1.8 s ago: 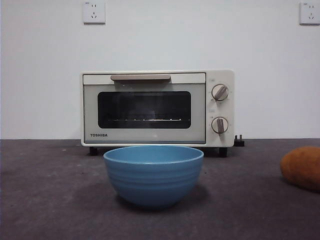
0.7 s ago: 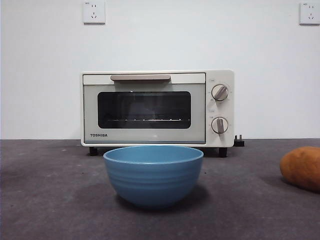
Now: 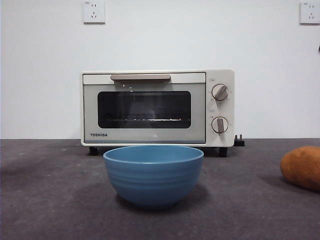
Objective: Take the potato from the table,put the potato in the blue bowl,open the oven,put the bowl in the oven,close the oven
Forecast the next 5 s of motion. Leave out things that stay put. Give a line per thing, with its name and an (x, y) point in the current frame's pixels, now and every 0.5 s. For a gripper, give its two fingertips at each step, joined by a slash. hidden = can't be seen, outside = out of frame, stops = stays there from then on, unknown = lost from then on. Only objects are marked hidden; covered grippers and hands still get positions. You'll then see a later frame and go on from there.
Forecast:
orange-brown potato: (310, 169) (310, 169) (310, 169) (309, 170) (296, 140) (207, 121) (161, 137) (159, 142) (160, 155) (161, 166) (161, 166)
left gripper: outside outside outside outside outside outside outside outside outside (59, 48)/(62, 45) (119, 54)/(122, 51)
right gripper: outside (281, 131)/(319, 135) (278, 150)/(319, 154) (289, 166)/(319, 163) (275, 132)/(316, 128) (184, 110)/(235, 115) (140, 131)/(188, 136) (137, 137)/(186, 143) (138, 103)/(186, 115) (184, 33)/(226, 43) outside

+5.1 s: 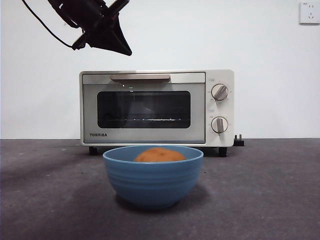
orange-brown potato: (161, 166) (161, 166) (161, 166) (161, 166) (161, 166) (161, 166) (161, 166) (161, 166) (161, 166) (161, 166) (158, 155)
blue bowl: (154, 176) (154, 176) (154, 176) (154, 176) (154, 176) (154, 176) (154, 176) (154, 176) (154, 176) (154, 176) (152, 164)
oven door with glass window: (145, 108) (144, 108) (144, 109) (142, 111) (137, 128) (135, 143) (134, 147) stops
left gripper: (129, 55)/(131, 53) (127, 74)/(130, 72) (128, 77)/(130, 75) (124, 85)/(127, 83) (106, 124)/(110, 122) (89, 147)/(93, 144) (74, 125)/(78, 122) outside outside outside outside
right gripper: outside outside outside outside outside outside outside outside (203, 115)/(225, 123) (181, 147)/(223, 161) (192, 155)/(206, 164)

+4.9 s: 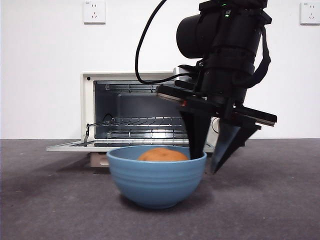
orange-brown potato: (163, 166) (141, 113) hidden (147, 97) (166, 104) hidden hidden hidden hidden hidden hidden
blue bowl: (157, 176) (137, 117) (141, 90) (145, 99) (165, 107) (157, 110) stops
left gripper: outside outside outside outside outside outside outside outside outside (13, 67)/(18, 64) (28, 99)/(33, 96)
right gripper: (196, 165)/(213, 173) (176, 118)/(178, 125) (169, 93)/(171, 97) (166, 101)/(169, 105) (179, 107)/(182, 112) (172, 105)/(182, 113) (174, 89)/(185, 96) (180, 35)/(194, 40) (207, 10)/(222, 8) outside outside

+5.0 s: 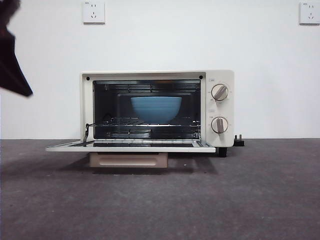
blue bowl: (157, 110) (157, 110) (157, 110) (157, 109) (158, 104) stops
oven door with glass window: (134, 147) (134, 147) (134, 147) (135, 143) (137, 128) (142, 109) (144, 108) stops
left gripper: (28, 97)/(33, 94) (35, 151)/(39, 148) (44, 155)/(47, 152) (52, 153)/(55, 151) (63, 133)/(65, 130) (78, 91)/(79, 90) (84, 61)/(86, 60) outside outside outside outside

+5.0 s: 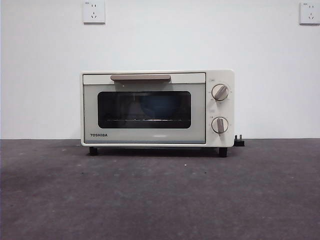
right gripper: outside outside (280, 26)/(284, 28) (269, 14)/(272, 17) (269, 14)/(272, 17) outside outside outside outside outside outside

